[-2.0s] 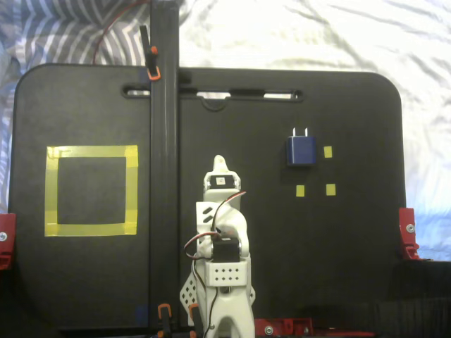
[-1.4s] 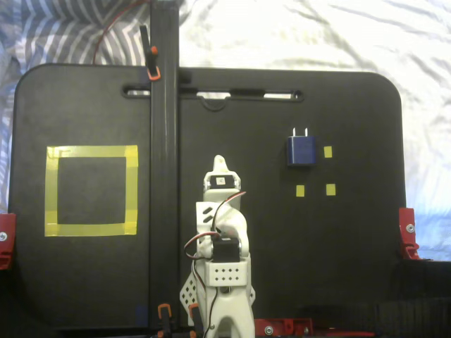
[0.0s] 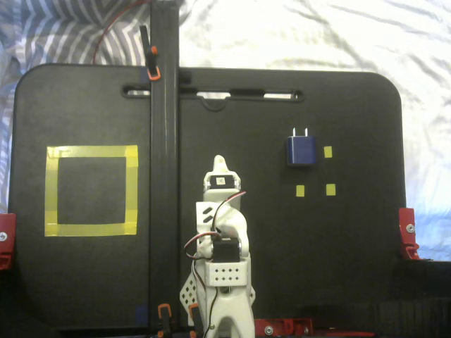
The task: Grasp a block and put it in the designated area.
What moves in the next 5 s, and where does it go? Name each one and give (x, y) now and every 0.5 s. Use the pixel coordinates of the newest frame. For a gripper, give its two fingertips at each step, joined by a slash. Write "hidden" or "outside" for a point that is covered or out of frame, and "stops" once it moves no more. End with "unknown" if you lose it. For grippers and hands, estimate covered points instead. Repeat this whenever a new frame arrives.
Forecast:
white robot gripper: (218, 156)/(219, 160) (218, 156)/(219, 160) (222, 156)/(222, 160) (229, 144)/(230, 148) (235, 132)/(238, 136) (264, 140)/(268, 143) (288, 146)/(294, 148) (300, 145)/(306, 148) (296, 146)/(312, 149) (281, 148)/(314, 151) (271, 149)/(315, 154)

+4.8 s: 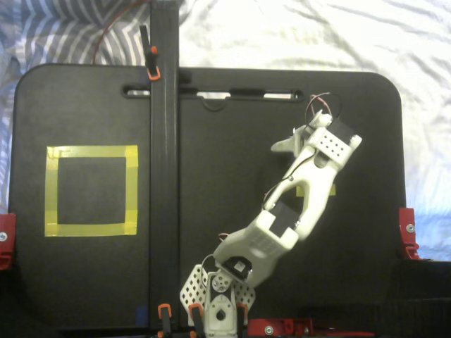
blue plug charger: (301, 150) (301, 150) (301, 150) (297, 149) (284, 143) (268, 136) (209, 128) (155, 144) (135, 161) (114, 177) (102, 187)
white robot gripper: (272, 149)/(315, 153) (271, 151)/(315, 155) (283, 152)/(315, 155) (280, 153)/(311, 155) (267, 145)/(298, 149) (251, 134)/(283, 142) (191, 129)/(224, 129) (140, 150)/(170, 139) (121, 168)/(149, 154) (103, 187)/(128, 168) (91, 196)/(114, 176)

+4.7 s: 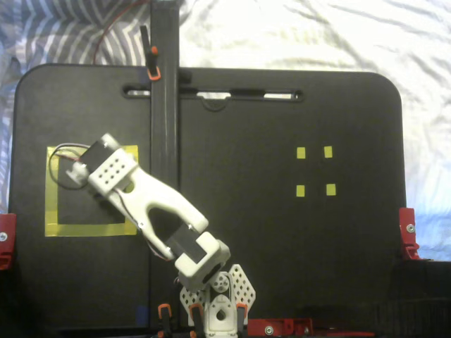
white robot gripper: (95, 194)/(119, 174) (90, 196)/(113, 176) (88, 196)/(112, 177) (88, 196)/(112, 177) (84, 197)/(112, 177) (79, 197)/(113, 177) (83, 194)/(115, 176) (88, 193)/(120, 175) (90, 190)/(123, 173) (99, 176)/(130, 162) (146, 122)/(164, 132)

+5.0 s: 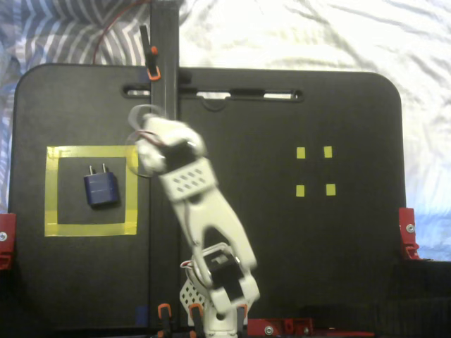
white robot gripper: (146, 122)/(164, 132) (179, 109)/(190, 126) (211, 96)/(215, 119) (219, 114)/(220, 140) (219, 131)/(221, 154) (220, 142)/(221, 159) (221, 156)/(221, 160) stops

